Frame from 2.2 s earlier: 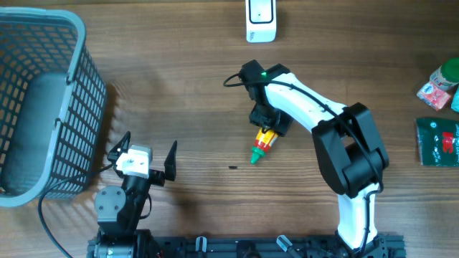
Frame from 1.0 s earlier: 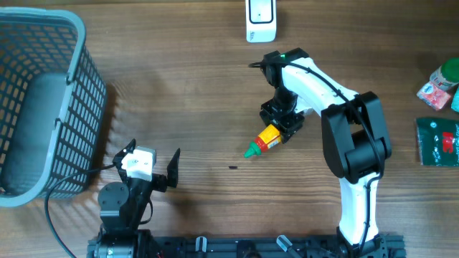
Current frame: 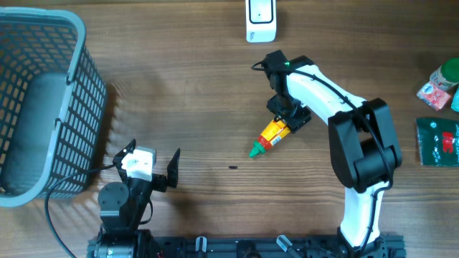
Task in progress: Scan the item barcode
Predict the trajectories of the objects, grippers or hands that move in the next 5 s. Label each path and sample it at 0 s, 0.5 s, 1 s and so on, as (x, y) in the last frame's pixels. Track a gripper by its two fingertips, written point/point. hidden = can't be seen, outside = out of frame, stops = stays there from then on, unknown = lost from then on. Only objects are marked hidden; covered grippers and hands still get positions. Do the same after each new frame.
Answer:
red and yellow sauce bottle with green cap: (275, 132) (277, 141) (289, 149) (296, 157) (268, 161) (264, 141) (260, 122) (256, 99) (255, 59) (254, 20) (264, 2)
robot's right gripper: (282, 116)/(296, 130) (278, 129)/(292, 142) (294, 142)/(308, 155) (309, 146)/(318, 168) (284, 148)/(292, 171) (305, 130)/(315, 155) (292, 86)/(298, 104) (265, 77)/(272, 92) (285, 32)/(288, 44) outside/(273, 2) outside

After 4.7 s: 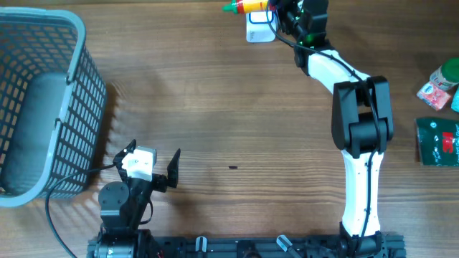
red and yellow sauce bottle with green cap: (253, 4) (270, 1) (285, 14) (394, 54) (408, 72) (413, 79) stops
robot's right gripper: outside outside outside/(307, 7) (409, 33)/(424, 47) (424, 48)/(447, 62) (413, 39)/(442, 58) outside (456, 52)/outside (416, 104)/outside (370, 118)/(417, 112) (345, 129)/(386, 121)

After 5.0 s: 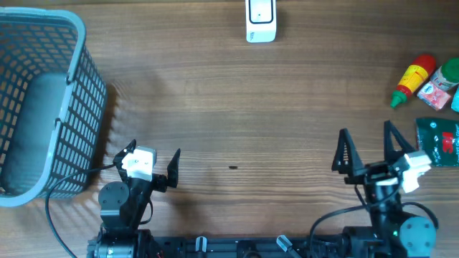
robot's left gripper: (138, 142)/(174, 151) (138, 142)/(174, 151) (138, 142)/(174, 151) (138, 142)/(174, 151) (129, 133)/(169, 143) (118, 137)/(158, 138) stops
robot's right gripper: (345, 129)/(386, 121) (333, 129)/(371, 124) (327, 133)/(364, 130) stops

